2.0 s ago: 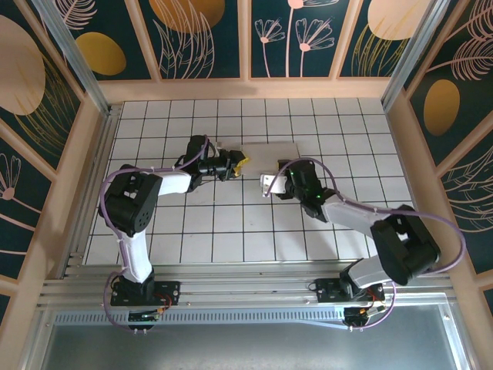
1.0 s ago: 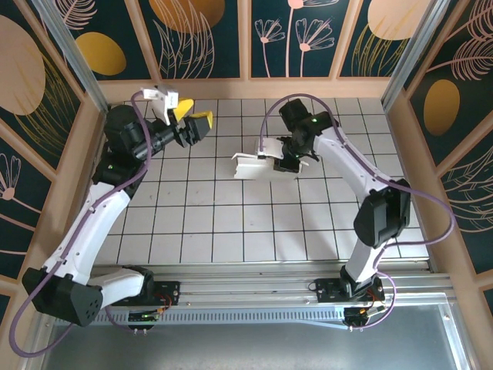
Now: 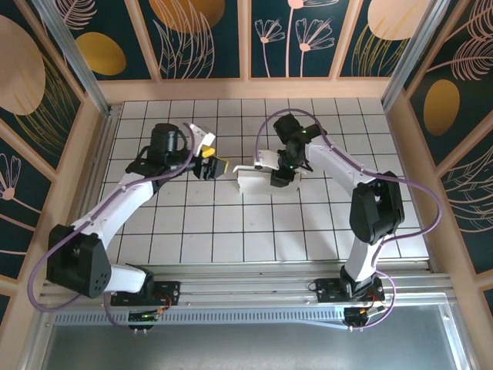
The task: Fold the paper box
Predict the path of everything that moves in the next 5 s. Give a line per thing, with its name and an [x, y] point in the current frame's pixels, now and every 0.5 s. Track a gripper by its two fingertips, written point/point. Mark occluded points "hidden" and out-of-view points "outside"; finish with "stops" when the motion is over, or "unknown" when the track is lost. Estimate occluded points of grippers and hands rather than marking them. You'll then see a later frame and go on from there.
robot's left gripper: [214, 151]/[227, 162] [230, 158]/[238, 164] [232, 165]/[235, 167] [238, 167]/[238, 167] [242, 167]/[243, 167] [243, 167]/[243, 167] stops
robot's right gripper: [273, 183]/[273, 174] [273, 181]/[274, 174] [273, 180]/[274, 173] [274, 181]/[274, 173] [275, 182]/[276, 175] [275, 182]/[276, 175] [273, 179]/[276, 165] [284, 151]/[292, 141] [314, 161]/[322, 161] [312, 172]/[317, 172] [310, 174]/[313, 174]

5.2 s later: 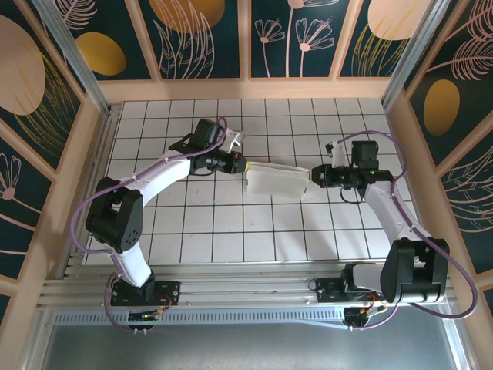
robot's left gripper: [247, 167]/[247, 167] [247, 167]/[248, 167] [248, 167]/[248, 167] [248, 169]/[248, 169] [249, 169]/[249, 169] [250, 169]/[250, 169] [251, 169]/[251, 169] [248, 169]/[253, 170] [242, 174]/[254, 177] [245, 166]/[256, 169] [252, 142]/[263, 140]

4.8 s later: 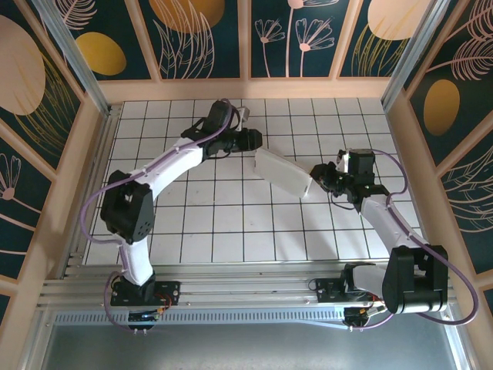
white paper box: [283, 173] [283, 173] [282, 173] [281, 173] [281, 172] [282, 171] [281, 172] [279, 177] [277, 183] stops
robot's left gripper: [252, 142]/[261, 141] [252, 146]/[261, 143] [255, 149]/[260, 147] [252, 153]/[256, 152] [253, 154]/[256, 152] [253, 153]/[257, 152] [252, 153]/[256, 152] [251, 158]/[255, 158] [236, 201]/[241, 200] [211, 167]/[231, 167] [138, 174]/[167, 169]
robot's right gripper: [310, 173]/[312, 175] [309, 172]/[311, 175] [309, 172]/[311, 174] [308, 173]/[311, 176] [308, 170]/[316, 179] [312, 170]/[313, 172] [313, 170]/[314, 170] [313, 170]/[316, 173] [316, 199]/[319, 201] [334, 180]/[344, 189] [338, 169]/[361, 177]

